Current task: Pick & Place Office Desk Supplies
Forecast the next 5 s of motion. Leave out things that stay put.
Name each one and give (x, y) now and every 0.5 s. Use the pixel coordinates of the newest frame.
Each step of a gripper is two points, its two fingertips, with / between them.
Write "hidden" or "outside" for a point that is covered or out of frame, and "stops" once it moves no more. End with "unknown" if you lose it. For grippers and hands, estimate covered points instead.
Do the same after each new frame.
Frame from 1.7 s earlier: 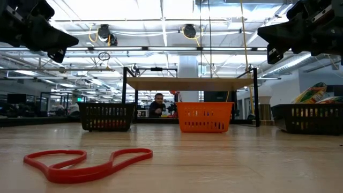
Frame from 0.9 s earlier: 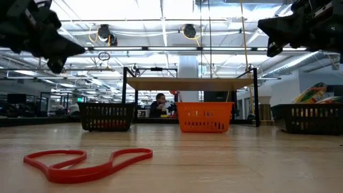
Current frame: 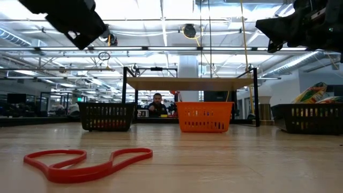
red rubber band: (87, 165) (87, 165) (87, 165) (90, 166) (89, 57) (99, 26) (89, 39) (80, 42) (81, 28) (93, 44) (108, 95)
robot's left gripper: (101, 30)/(99, 27) (79, 83)/(45, 72) (63, 157)/(25, 168) outside outside outside (67, 0)/(67, 0) (68, 14)/(68, 14) outside (108, 11)/(108, 11) (114, 64)/(114, 64)
robot's right gripper: (259, 15)/(259, 15) (259, 14)/(259, 14) (259, 14)/(259, 14) (262, 12)/(262, 12) (262, 11)/(262, 12) (262, 12)/(262, 12) (261, 17)/(260, 17) (253, 23)/(253, 23) (257, 19)/(257, 19) stops

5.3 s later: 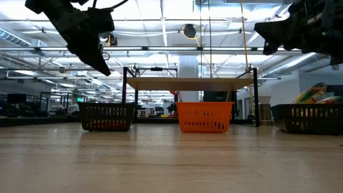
red rubber band: (107, 114) (107, 119) (107, 119) (107, 119) (107, 119) (107, 119) (107, 119) (107, 119) (107, 119) (113, 90) (124, 41)
black plastic basket: (107, 116) (107, 116) (107, 116) (107, 116) (107, 116) (107, 116) (107, 116) (107, 116) (107, 116) (113, 87) (124, 37)
robot's left gripper: (110, 74)/(110, 73) (111, 56)/(109, 52) (99, 20)/(98, 19) (91, 45)/(91, 45) (90, 52)/(89, 52) (90, 62)/(90, 62) (103, 68)/(103, 68) (112, 93)/(109, 93) (110, 115)/(108, 117) (97, 91)/(97, 91) (112, 13)/(112, 13)
robot's right gripper: (257, 18)/(257, 18) (257, 17)/(257, 18) (257, 18)/(257, 18) (257, 19)/(257, 19) (258, 36)/(258, 36) (260, 39)/(260, 39) stops

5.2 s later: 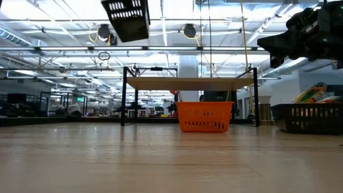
red rubber band: (129, 21) (144, 56) (151, 69) stops
black plastic basket: (128, 17) (143, 52) (151, 67) stops
robot's left gripper: (129, 10)/(128, 10) (150, 54)/(150, 54) (154, 67)/(154, 67) (150, 68)/(150, 68) (141, 45)/(140, 45) (110, 18)/(110, 11) (102, 29)/(102, 29) (94, 37)/(94, 37) (96, 59)/(96, 59) (95, 69)/(95, 69) (94, 71)/(94, 70)
robot's right gripper: (260, 39)/(260, 39) (260, 38)/(260, 38) (260, 39)/(259, 39) (260, 38)/(260, 38) (260, 39)/(260, 39) (260, 39)/(259, 39) (261, 37)/(261, 37) (261, 33)/(261, 33) (248, 31)/(248, 31) (223, 55)/(221, 59) (212, 88)/(212, 89)

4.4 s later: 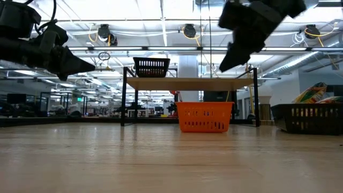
orange plastic basket: (204, 117) (205, 117) (206, 116) (204, 95) (201, 69) (198, 43) (190, 65) (192, 68) stops
robot's left gripper: (95, 68)/(95, 68) (94, 71)/(94, 71) (94, 71)/(94, 70) (93, 74)/(93, 74) stops
robot's right gripper: (226, 51)/(225, 54) (212, 82)/(212, 84) (215, 98)/(214, 98) (225, 74)/(225, 74) outside (216, 28)/(216, 28) (205, 61)/(205, 61) (205, 61)/(205, 61) (206, 55)/(205, 57) outside outside

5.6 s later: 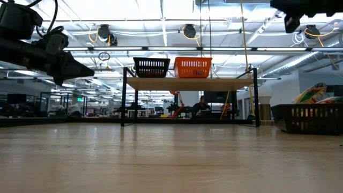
black basket with colorful packets: (313, 118) (313, 118) (313, 118) (313, 118) (313, 118) (313, 118) (308, 100) (282, 47) (249, 10) (236, 32) (231, 60)
robot's right gripper: outside (267, 18)/(267, 18) (272, 29)/(272, 29) (302, 59)/(297, 61) (315, 81)/(307, 81) (320, 99)/(313, 97) (324, 102)/(324, 102) (300, 13)/(300, 13) outside (246, 21)/(246, 21) (241, 46)/(241, 46)

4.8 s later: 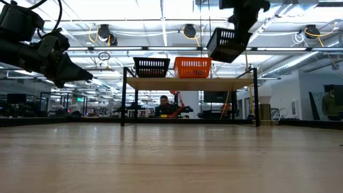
black basket with colorful packets: (228, 46) (230, 65) (230, 69) stops
robot's left gripper: (92, 77)/(92, 77) (92, 77)/(92, 77) (93, 77)/(92, 77) (92, 77)/(92, 77) (95, 68)/(95, 68) (96, 59)/(96, 59) (91, 34)/(91, 34) (87, 35)/(87, 35) (87, 53)/(87, 53) (89, 64)/(88, 64) (89, 62)/(89, 62)
robot's right gripper: (239, 34)/(239, 34) (239, 60)/(239, 60) (238, 63)/(237, 63) (240, 62)/(238, 63) (238, 49)/(234, 51) outside (255, 12)/(254, 12) (262, 23)/(262, 23) (260, 33)/(260, 33) (260, 44)/(260, 44) (263, 35)/(263, 35)

